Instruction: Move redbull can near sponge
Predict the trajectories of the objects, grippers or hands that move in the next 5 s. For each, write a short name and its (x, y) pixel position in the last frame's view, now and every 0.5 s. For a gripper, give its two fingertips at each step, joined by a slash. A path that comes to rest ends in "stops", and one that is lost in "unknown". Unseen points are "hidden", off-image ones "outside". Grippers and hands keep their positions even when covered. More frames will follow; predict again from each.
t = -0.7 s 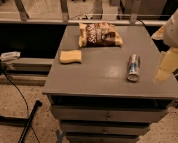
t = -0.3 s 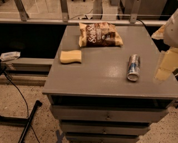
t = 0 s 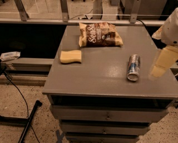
Red Bull can: (134, 68) (134, 68) (134, 68) (134, 68) (134, 68) (134, 68) (133, 67) (131, 65) (123, 57) (114, 53) (106, 55)
yellow-fingered robot gripper: (151, 79)/(153, 37) (135, 70)/(148, 39) (126, 67)/(149, 42) (122, 68)/(153, 50) (118, 73)/(157, 63) (124, 74)/(146, 68) (126, 74)/(142, 70) (125, 72)/(139, 66) (118, 65)/(132, 58) (109, 61)/(123, 53) (102, 63)/(113, 54)

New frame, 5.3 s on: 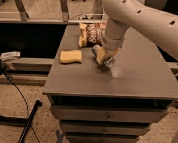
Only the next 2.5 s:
Red Bull can: (103, 56) (99, 56) (97, 57) (97, 58) (97, 59) (97, 59)
yellow-fingered robot gripper: (99, 64)/(110, 55) (95, 64)/(106, 55) (94, 65)/(104, 56) (91, 65)/(106, 55) (86, 66)/(112, 53) (84, 64)/(114, 51)

